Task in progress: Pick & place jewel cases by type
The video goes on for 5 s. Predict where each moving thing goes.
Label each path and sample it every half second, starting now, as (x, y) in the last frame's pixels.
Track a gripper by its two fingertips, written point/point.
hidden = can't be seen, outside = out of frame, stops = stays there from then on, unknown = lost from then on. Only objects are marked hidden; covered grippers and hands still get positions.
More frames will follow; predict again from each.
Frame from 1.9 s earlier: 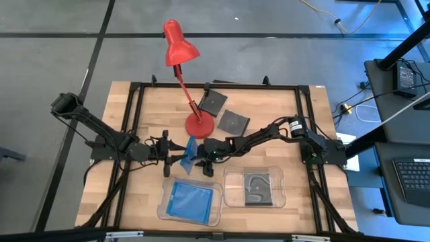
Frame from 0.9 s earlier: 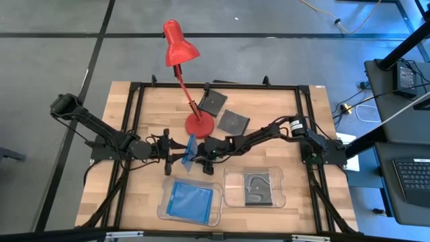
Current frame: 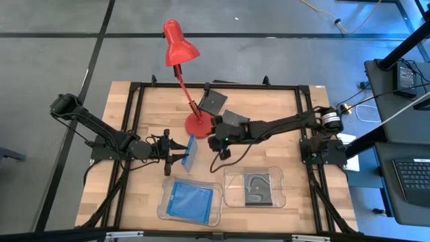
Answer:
blue jewel case: (190, 154) (190, 155) (190, 156) (190, 157) (190, 158) (189, 159) (189, 160) stops
robot's left gripper: (189, 150)/(189, 155) (189, 151)/(189, 157) (189, 153)/(189, 159) (189, 155)/(189, 160) (189, 157)/(188, 163) (189, 158)/(188, 164) (188, 159)/(188, 164) (188, 159)/(188, 165) (189, 159)/(188, 165) (189, 150)/(189, 157) (189, 147)/(189, 153)
robot's right gripper: (208, 140)/(207, 133) (205, 137)/(202, 131) (200, 142)/(196, 135) (194, 145)/(190, 139) (198, 138)/(193, 132) (199, 140)/(194, 134) (199, 149)/(194, 144) (197, 156)/(193, 152) (195, 154)/(194, 153) stops

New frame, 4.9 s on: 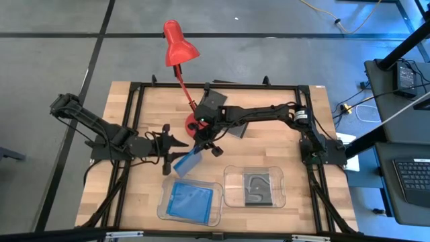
robot's left gripper: (189, 146)/(189, 152) (189, 147)/(189, 159) (189, 143)/(190, 156) (185, 142)/(189, 154) (179, 149)/(185, 160) (178, 155)/(185, 163) (182, 159)/(184, 162) (182, 159)/(184, 161) (178, 157)/(179, 158) (167, 148)/(169, 150) (168, 167)/(169, 169)
robot's right gripper: (195, 153)/(194, 152) (195, 153)/(193, 152) (195, 154)/(194, 152) (195, 154)/(193, 152) (195, 154)/(193, 152) (195, 154)/(194, 152) (195, 154)/(194, 152) (196, 154)/(194, 152) (214, 149)/(210, 144) (227, 146)/(223, 141) (239, 142)/(237, 137)

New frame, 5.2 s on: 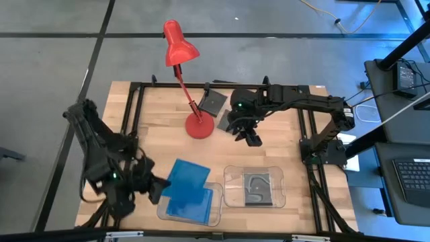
blue jewel case: (187, 180) (188, 186) (189, 193) (190, 199) (192, 200) (193, 200) stops
robot's left gripper: (169, 181)/(170, 182) (176, 200)/(177, 200) (176, 201)/(178, 202) (174, 206)/(175, 207) (175, 207)/(177, 208) (175, 205)/(178, 206) (174, 207)/(176, 208) (167, 202)/(174, 206) (172, 165)/(179, 171) (188, 128)/(194, 134) (205, 103)/(209, 109)
robot's right gripper: (236, 140)/(234, 135) (230, 140)/(228, 134) (229, 144)/(226, 138) (228, 144)/(226, 138) (228, 144)/(226, 138) (228, 144)/(226, 138) (228, 144)/(226, 138) (228, 144)/(226, 138) (232, 145)/(229, 140) (232, 151)/(230, 146) (233, 128)/(231, 123)

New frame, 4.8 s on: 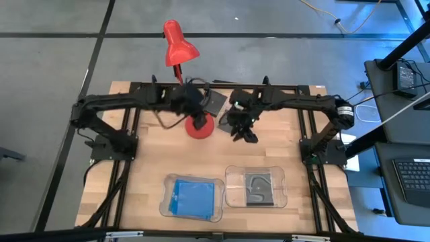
robot's left gripper: (202, 108)/(207, 114) (212, 110)/(214, 116) (226, 121)/(226, 127) (230, 121)/(229, 128) (226, 125)/(225, 133) (226, 128)/(225, 135) (228, 127)/(227, 134) stops
robot's right gripper: (234, 141)/(232, 136) (237, 120)/(236, 117) (237, 109)/(238, 107) (239, 100)/(241, 98) (237, 104)/(240, 103) (236, 111)/(239, 111) (239, 110)/(242, 109) (240, 115)/(242, 113) (240, 116)/(242, 115) (238, 118)/(240, 117) (239, 120)/(240, 118)

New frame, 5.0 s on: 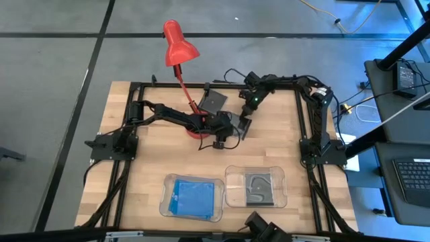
robot's right gripper: (239, 120)/(240, 118) (241, 126)/(244, 124) (250, 131)/(252, 129) (248, 133)/(251, 132) (248, 133)/(251, 132) (248, 133)/(250, 131) (248, 132)/(250, 130) (248, 133)/(250, 130) (247, 137)/(249, 134) (245, 137)/(246, 134) (243, 137)/(244, 135)

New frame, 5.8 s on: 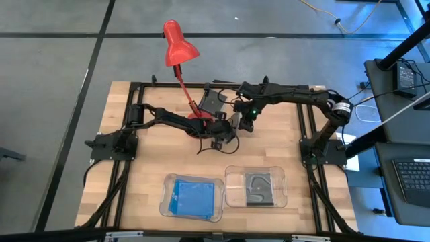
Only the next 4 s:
robot's left gripper: (226, 130)/(226, 135) (226, 130)/(226, 135) (226, 129)/(225, 133) (226, 129)/(225, 133) (219, 128)/(219, 132) (216, 127)/(216, 132) (213, 128)/(212, 132) (215, 130)/(215, 134) (215, 130)/(215, 134)
robot's right gripper: (239, 129)/(239, 126) (234, 127)/(235, 123) (235, 127)/(236, 123) (237, 125)/(238, 121) (239, 125)/(240, 122) (247, 115)/(250, 111) (253, 124)/(256, 120) (247, 141)/(250, 137) (245, 144)/(248, 140)

